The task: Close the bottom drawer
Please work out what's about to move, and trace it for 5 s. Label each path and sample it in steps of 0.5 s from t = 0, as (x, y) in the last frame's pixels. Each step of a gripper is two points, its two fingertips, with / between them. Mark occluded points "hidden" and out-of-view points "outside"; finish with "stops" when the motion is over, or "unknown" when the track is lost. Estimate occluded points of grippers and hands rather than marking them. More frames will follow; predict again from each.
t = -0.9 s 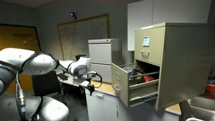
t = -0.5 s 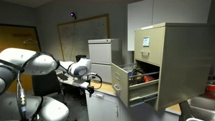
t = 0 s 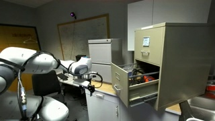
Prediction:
beige metal filing drawer: (135, 83) (135, 83) (135, 83) (136, 83) (141, 82) (147, 80) (150, 79) (151, 79) (152, 79) stops
gripper: (91, 96)/(83, 93) (96, 89)/(90, 88) (103, 82)/(102, 82) (114, 74)/(114, 74) (124, 71)/(124, 71) (133, 69)/(133, 69) (138, 68)/(138, 68) (140, 68)/(140, 68) (145, 69)/(145, 69) (147, 70)/(143, 70) (147, 70)/(146, 71)

